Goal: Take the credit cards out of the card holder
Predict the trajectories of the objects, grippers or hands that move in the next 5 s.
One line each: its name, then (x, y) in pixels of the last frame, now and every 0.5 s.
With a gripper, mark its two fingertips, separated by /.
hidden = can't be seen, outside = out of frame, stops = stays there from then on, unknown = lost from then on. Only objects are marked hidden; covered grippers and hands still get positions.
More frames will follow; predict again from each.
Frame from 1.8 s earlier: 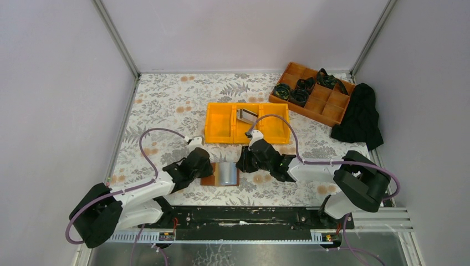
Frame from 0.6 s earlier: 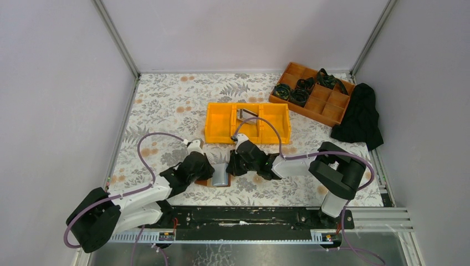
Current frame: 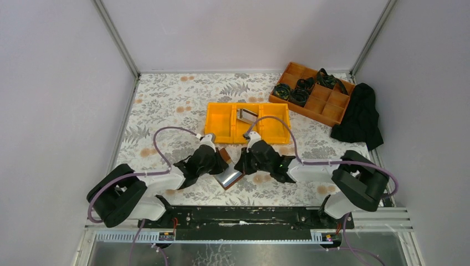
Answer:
robot's left gripper: (227, 166)/(228, 165) (237, 163)/(238, 163) (232, 158)/(233, 157) (228, 159)/(229, 158) (223, 159)/(225, 158) (218, 161)/(221, 160) (215, 160)/(218, 160) (215, 162)/(218, 161) (213, 168)/(216, 168) stops
robot's right gripper: (235, 167)/(235, 167) (238, 167)/(240, 166) (238, 189)/(239, 188) (240, 181)/(241, 181) (244, 169)/(245, 169) (220, 184)/(220, 184) (225, 185)/(225, 185) (238, 175)/(239, 175) (236, 171)/(239, 170) (242, 166)/(249, 164) (239, 166)/(246, 164)

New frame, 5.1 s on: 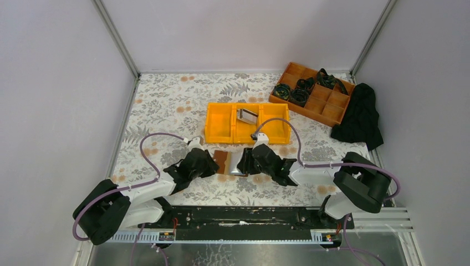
robot's left gripper: (215, 167)/(219, 166) (215, 168)/(219, 167) (215, 168)/(219, 167) (215, 167)/(219, 166) (215, 168)/(219, 166) (214, 168)/(218, 167) (214, 168)/(218, 167) (214, 168)/(219, 167) (215, 168)/(219, 167) (214, 168)/(218, 167) (206, 168)/(211, 166)
robot's right gripper: (238, 165)/(245, 164) (237, 164)/(244, 163) (236, 164)/(243, 163) (228, 163)/(235, 162) (223, 162)/(229, 161) (233, 162)/(241, 160) (236, 164)/(244, 163) (232, 163)/(240, 162) (227, 162)/(234, 161) (218, 161)/(225, 160) (217, 165)/(225, 164)

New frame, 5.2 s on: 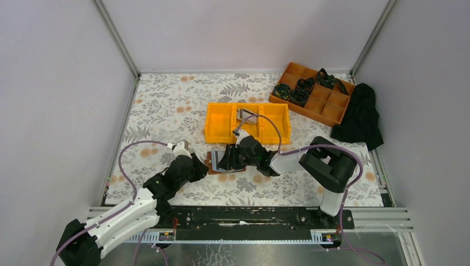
robot's left gripper: (203, 169)/(208, 168) (205, 166)/(210, 165) (213, 159)/(218, 157) (212, 161)/(218, 160) (212, 162)/(218, 159) (214, 161)/(220, 159) (214, 160)/(220, 158) (215, 160)/(220, 158) (215, 160)/(221, 158) (210, 159)/(217, 157) (204, 161)/(210, 159)

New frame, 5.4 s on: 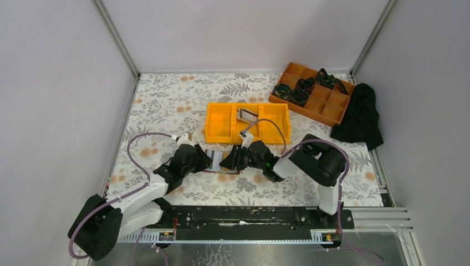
white card with black stripe: (218, 161) (218, 161) (218, 160) (219, 160) (218, 159) (218, 158) (217, 157) (219, 157) (220, 158) (225, 156) (233, 153)
robot's left gripper: (205, 161)/(211, 159) (207, 158)/(213, 156) (206, 165)/(213, 162) (209, 163)/(215, 161) (209, 163)/(215, 160) (209, 163)/(216, 160) (208, 162)/(215, 160) (209, 162)/(215, 159) (209, 162)/(215, 159) (209, 162)/(216, 159) (210, 161)/(222, 158)
robot's right gripper: (220, 164)/(224, 163) (220, 164)/(224, 163) (219, 164)/(224, 162) (215, 158)/(223, 157) (214, 161)/(220, 160) (213, 161)/(218, 160) (211, 160)/(216, 159) (217, 161)/(217, 161) (217, 162)/(219, 162) (223, 162)/(223, 162) (240, 151)/(240, 151)

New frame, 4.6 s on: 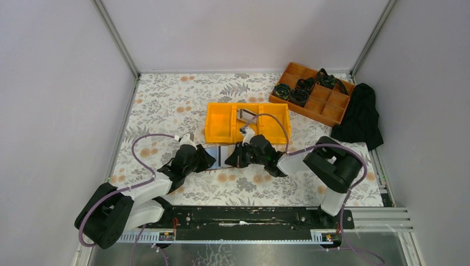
white card with black stripe: (225, 156) (234, 153) (239, 155) (238, 154) (233, 150) (232, 149) (234, 150) (233, 152) (236, 159) stops
robot's left gripper: (209, 162)/(216, 159) (211, 158)/(222, 156) (222, 156)/(228, 158) (226, 158)/(230, 161) (228, 159)/(229, 160) (228, 159)/(228, 160) (230, 160)/(230, 160) (230, 163)/(230, 163) (233, 172)/(233, 172) (231, 168)/(231, 172) (225, 157)/(226, 161)
robot's right gripper: (225, 161)/(225, 161) (244, 149)/(244, 149) (245, 163)/(245, 163) (241, 161)/(241, 161) (236, 157)/(236, 157) (235, 156)/(235, 156) (236, 157)/(236, 157) (235, 158)/(239, 154) (239, 151)/(242, 148) (243, 149)/(243, 149) (242, 147)/(242, 147)

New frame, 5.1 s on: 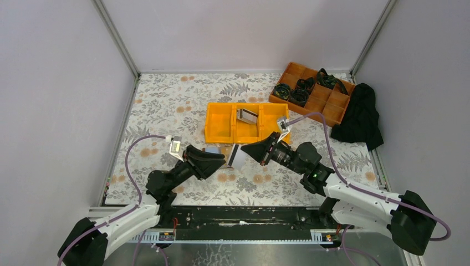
white card with black stripe: (237, 157) (235, 151) (232, 145) (234, 146) (238, 148) (243, 148) (236, 148) (233, 143) stops
robot's right gripper: (242, 146)/(242, 146) (246, 135)/(246, 135) (239, 133)/(239, 133) (239, 133)/(239, 133) (249, 141)/(249, 141) (255, 142)/(255, 142) (244, 140)/(244, 140) (243, 135)/(243, 135) (243, 135)/(243, 135) (240, 138)/(240, 138) (242, 139)/(242, 139)

